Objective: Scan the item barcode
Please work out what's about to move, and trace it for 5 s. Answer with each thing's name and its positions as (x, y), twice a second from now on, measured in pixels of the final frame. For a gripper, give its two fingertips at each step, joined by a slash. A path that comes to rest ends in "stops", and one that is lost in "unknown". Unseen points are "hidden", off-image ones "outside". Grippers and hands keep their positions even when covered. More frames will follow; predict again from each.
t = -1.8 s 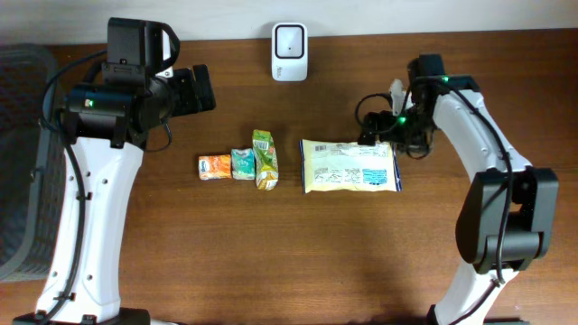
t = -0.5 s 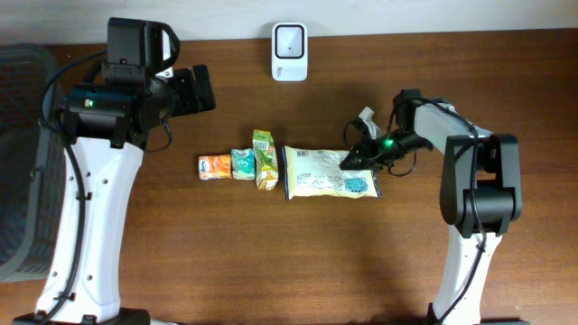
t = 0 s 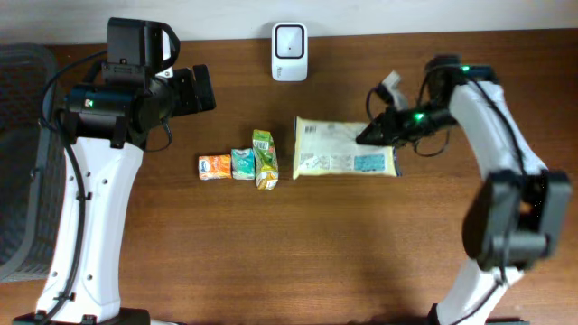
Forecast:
large cream snack bag: (346, 148) (354, 135) (343, 95) (332, 56) (322, 32) (312, 32) (309, 31) (351, 38) (421, 51) (459, 90) (476, 146)
robot's right gripper: (358, 137)/(358, 137) (375, 130)/(375, 130) (380, 94)/(380, 94) (342, 28)/(342, 28) (313, 25)/(313, 25) (302, 23)/(302, 23) (300, 26)/(300, 26) (303, 25)/(304, 25) (452, 11)/(453, 10) (508, 104)/(508, 105) (502, 143)/(504, 145)

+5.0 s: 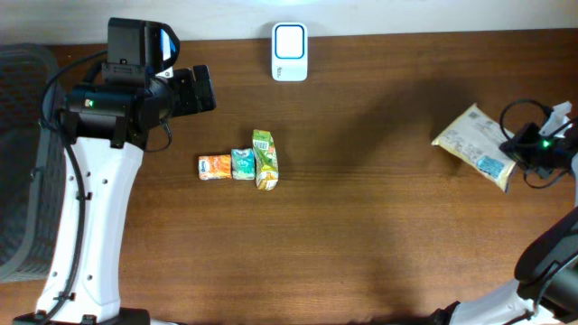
large cream snack bag: (476, 146) (482, 167) stops
green and yellow pouch: (265, 160) (265, 160) (265, 160) (265, 160) (278, 158) (308, 155) (322, 155) (336, 155) (341, 154) stops
robot's right gripper: (502, 143)/(504, 145) (489, 122)/(522, 146) (326, 120)/(356, 122) (250, 163)/(281, 158) (266, 179)/(275, 177) (329, 157)/(330, 156) (318, 177)/(333, 169) (328, 156)/(348, 154) (330, 163)/(349, 164) (344, 164)/(345, 164) (345, 165)/(345, 164)

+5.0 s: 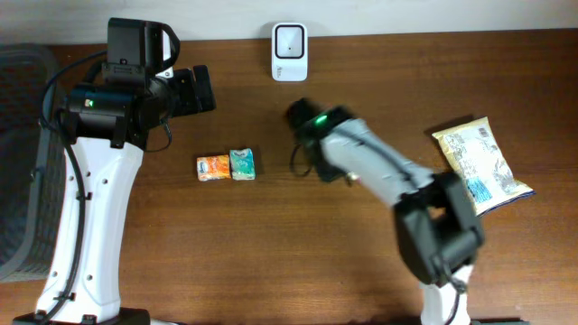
green and yellow pouch: (341, 155) (329, 165) (328, 167) (326, 170) (317, 167) (314, 166) (330, 169) (329, 169) (325, 169) stops
robot's right gripper: (345, 165)/(345, 164) (316, 202)/(324, 192) (320, 175)/(356, 158) (321, 197)/(347, 182) (328, 189)/(333, 187) (302, 153)/(302, 153) (332, 176)/(348, 170) (315, 179)/(339, 171) (317, 185)/(335, 182) (313, 175)/(337, 176) (307, 173)/(336, 174)

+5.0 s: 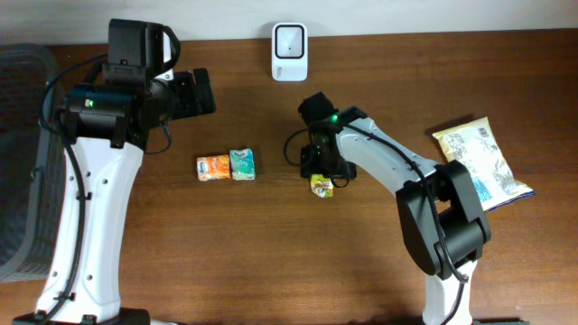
green and yellow pouch: (322, 167) (325, 165) (304, 149) (332, 98) (328, 75) (309, 32) (303, 28) (305, 31) (314, 31) (358, 87) (411, 146)
robot's right gripper: (307, 173)/(336, 174) (322, 176)/(324, 176) (294, 155)/(296, 155) (325, 118)/(325, 118) (320, 97)/(322, 96) (319, 44)/(320, 43) (310, 30)/(310, 30) (314, 31)/(314, 31) (320, 34)/(320, 34) (360, 81)/(360, 81) (411, 176)/(411, 175)

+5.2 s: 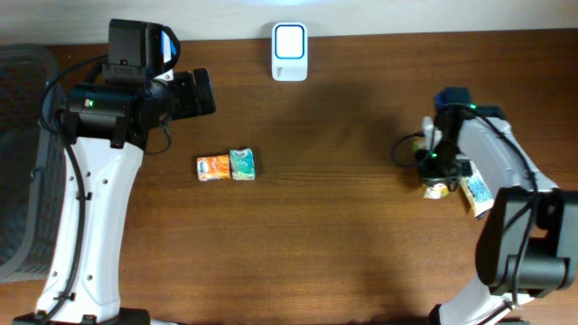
teal tissue pack: (242, 164) (242, 164) (242, 164) (243, 165) (247, 168) (252, 172) (252, 172) (257, 169) (285, 146) (336, 98) (328, 130)
robot's right gripper: (425, 179)/(433, 178) (375, 117)/(416, 113) (243, 136)/(269, 132) (244, 164)/(256, 164) (241, 175)/(243, 175) (299, 155)/(300, 155) (239, 165)/(261, 158) (241, 174)/(259, 169) (279, 138)/(280, 138) (344, 89)/(344, 89) (282, 155)/(282, 156)

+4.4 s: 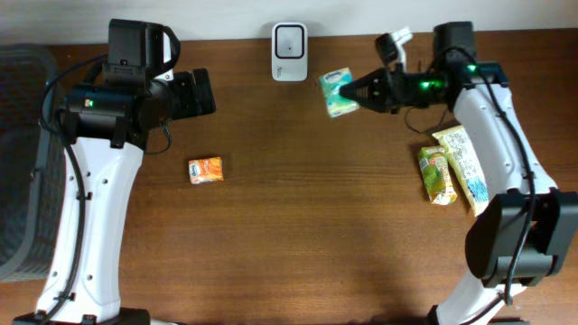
teal tissue pack: (338, 92) (329, 123) (321, 155) (319, 173) (317, 175) (314, 170) (319, 130) (325, 102) (330, 75) (320, 56) hidden
robot's right gripper: (340, 91)/(340, 91) (297, 137)/(297, 137) (296, 176)/(313, 176) (321, 164)/(335, 162) (321, 178)/(333, 174) (320, 179)/(320, 179) (326, 134)/(326, 134) (331, 117)/(331, 118) (336, 81)/(336, 81) (320, 80)/(320, 80) (312, 18)/(312, 18)

